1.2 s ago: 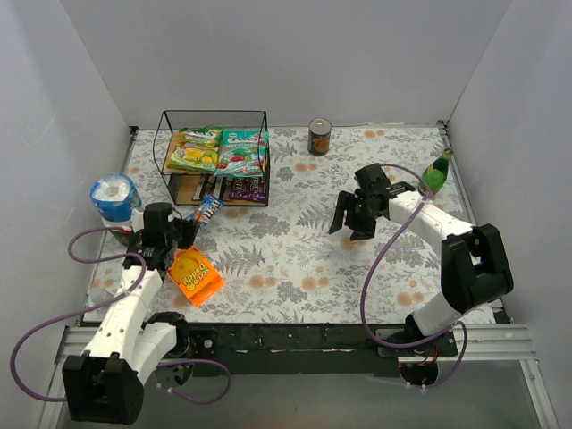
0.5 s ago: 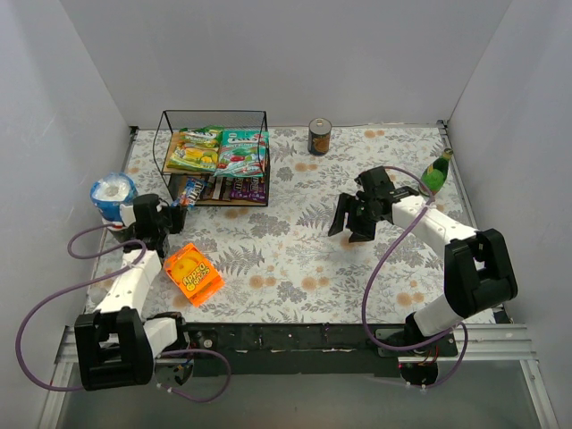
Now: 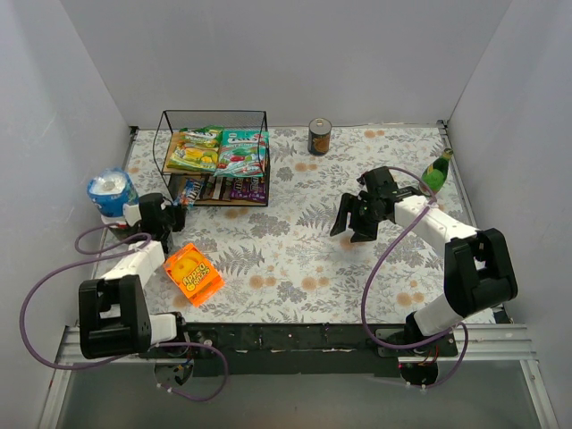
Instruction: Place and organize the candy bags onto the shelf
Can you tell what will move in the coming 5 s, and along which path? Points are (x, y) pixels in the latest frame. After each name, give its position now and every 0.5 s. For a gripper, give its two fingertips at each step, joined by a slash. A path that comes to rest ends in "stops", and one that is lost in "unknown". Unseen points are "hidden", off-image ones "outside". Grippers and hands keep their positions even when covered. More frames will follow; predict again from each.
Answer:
blue M&M's candy bag: (188, 194) (185, 190) (193, 194) (192, 198) (190, 191) (189, 186) (188, 183) (189, 181) (189, 181) hidden hidden
robot's left gripper: (184, 207)/(184, 205) (183, 200)/(183, 198) (188, 204)/(188, 203) (188, 213)/(188, 212) (186, 205)/(186, 203) (186, 197)/(186, 196) (185, 189)/(185, 188) (186, 191)/(186, 189) (187, 198)/(187, 190) (185, 196)/(186, 180) (193, 197)/(199, 166)

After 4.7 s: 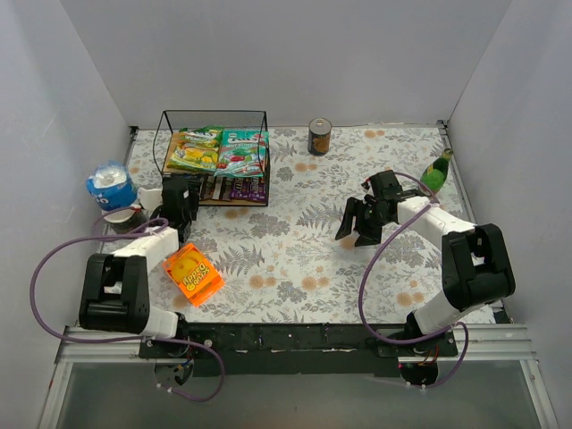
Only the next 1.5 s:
robot's left gripper: (193, 200)/(195, 179) (186, 202)/(195, 170) (172, 232)/(195, 206) (164, 224)/(192, 203)
robot's right gripper: (337, 237)/(355, 244) (339, 223)/(362, 230) (346, 216)/(371, 223) (359, 215)/(385, 223)

